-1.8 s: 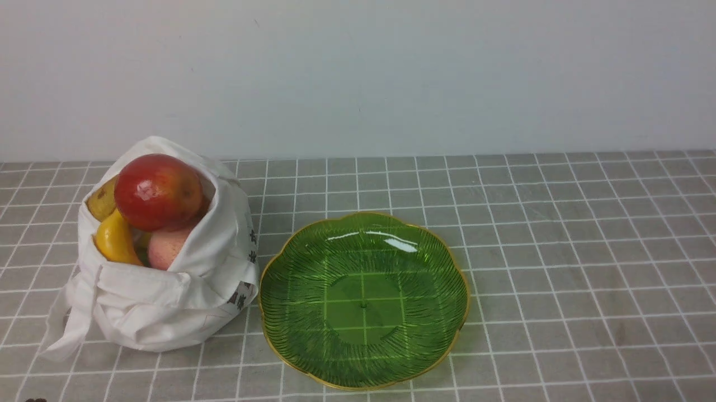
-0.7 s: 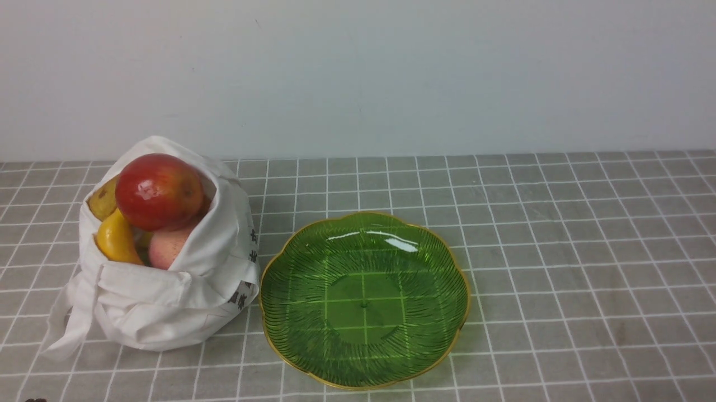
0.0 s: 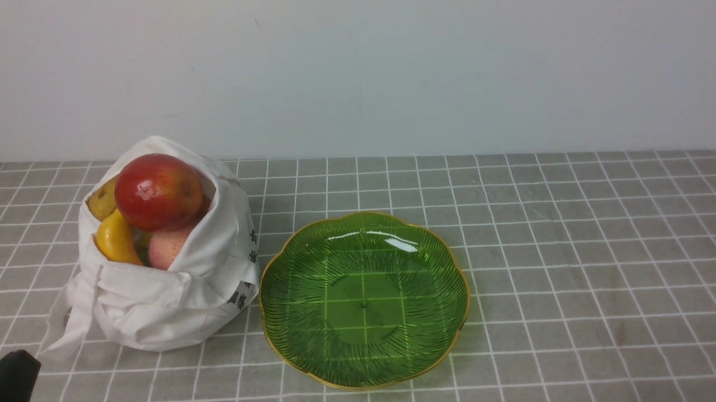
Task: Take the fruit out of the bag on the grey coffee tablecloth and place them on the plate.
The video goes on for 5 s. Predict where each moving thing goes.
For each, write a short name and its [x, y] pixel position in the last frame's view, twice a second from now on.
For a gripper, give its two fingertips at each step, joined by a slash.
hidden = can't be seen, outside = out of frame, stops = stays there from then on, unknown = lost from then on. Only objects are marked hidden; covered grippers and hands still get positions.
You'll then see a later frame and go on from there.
red apple: [159, 192] [159, 192] [159, 192] [159, 192] [158, 195] [149, 162] [242, 212] [345, 288] [348, 275] [346, 271] [345, 282]
robot's left gripper: [30, 363]/[30, 363] outside [89, 191]/[94, 191] [102, 151]/[169, 151] [124, 170]/[187, 171] [125, 159]/[182, 157] [236, 141]/[292, 152] [329, 275]/[377, 287] [338, 242]/[386, 255] [329, 238]/[378, 251] [327, 253]/[376, 264]

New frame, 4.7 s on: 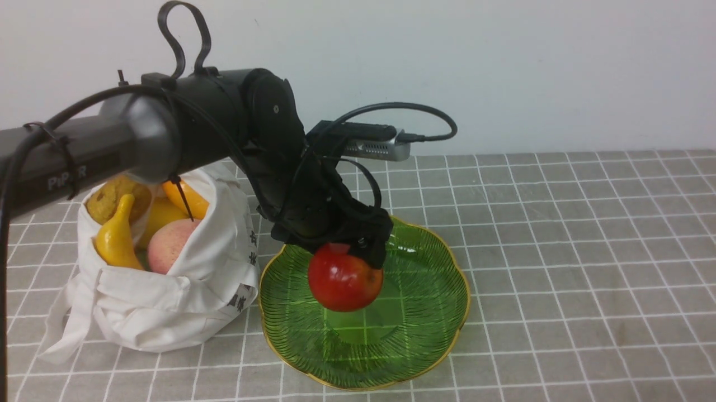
red apple: [345, 276] [345, 285] [346, 295] [348, 302] [352, 300] [356, 299] [358, 299] [360, 301] [356, 303] stops
robot's left gripper: [328, 250]/[377, 260] [326, 252]/[378, 264] [315, 248]/[370, 265] [243, 124]/[283, 137] [174, 161]/[183, 164] [55, 320]/[61, 326] [19, 354]/[26, 361] [18, 360]/[26, 364] outside outside outside

